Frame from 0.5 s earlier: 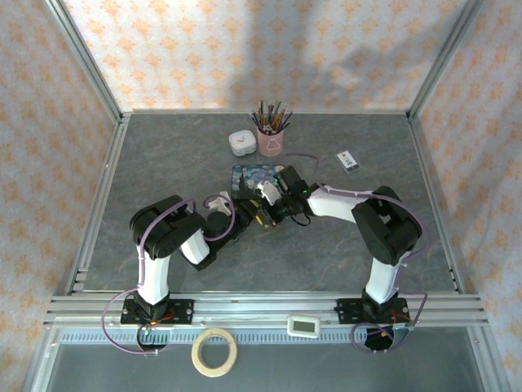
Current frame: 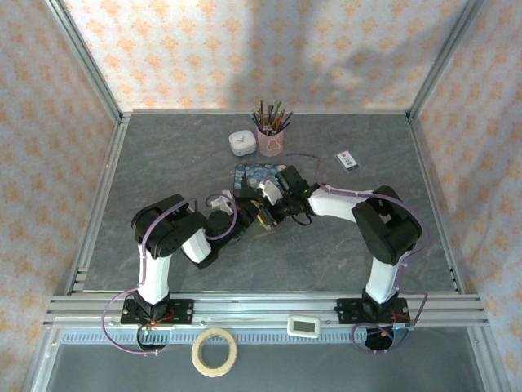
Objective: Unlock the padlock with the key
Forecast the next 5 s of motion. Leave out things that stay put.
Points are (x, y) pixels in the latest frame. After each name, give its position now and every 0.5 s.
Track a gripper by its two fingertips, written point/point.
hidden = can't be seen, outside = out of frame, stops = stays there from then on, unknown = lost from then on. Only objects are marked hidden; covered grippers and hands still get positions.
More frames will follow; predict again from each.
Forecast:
small black padlock: (259, 211) (258, 210) (258, 210) (255, 209) (251, 208) (246, 207) (242, 207) (239, 210) (233, 218) (240, 229) (242, 231)
small silver keys on a ring: (267, 225) (267, 224) (267, 222) (265, 221) (262, 218) (258, 215) (254, 215) (254, 216) (244, 224) (248, 237) (249, 238)
robot's left gripper: (258, 203)/(258, 203) (257, 204)/(257, 204) (256, 204)/(256, 204) (254, 204)/(254, 204) (248, 202)/(248, 202) (242, 201)/(242, 201) (236, 205)/(236, 205) (234, 205)/(234, 205) (224, 214)/(224, 214) (235, 228)/(235, 228) (233, 223)/(237, 221)
robot's right gripper: (260, 218)/(261, 217) (260, 219)/(268, 212) (278, 179)/(292, 178) (273, 175)/(285, 177) (279, 179)/(288, 183) (281, 178)/(290, 182) (281, 178)/(290, 182) (270, 178)/(283, 183) (272, 177)/(287, 180) (275, 179)/(291, 182) (276, 179)/(292, 181)

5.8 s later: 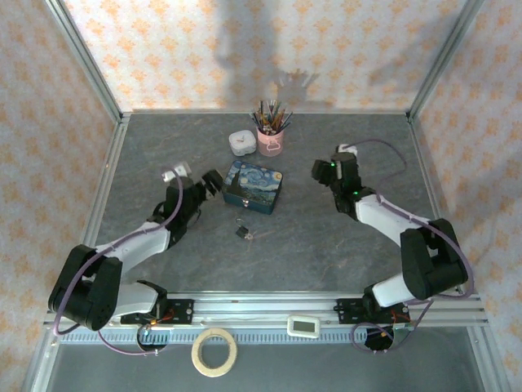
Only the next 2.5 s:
robot's left gripper: (199, 185)/(216, 174) (154, 169)/(182, 158) (140, 189)/(168, 178) stops
robot's right gripper: (320, 164)/(338, 169) (362, 172)/(380, 179) (355, 177)/(381, 185) stops

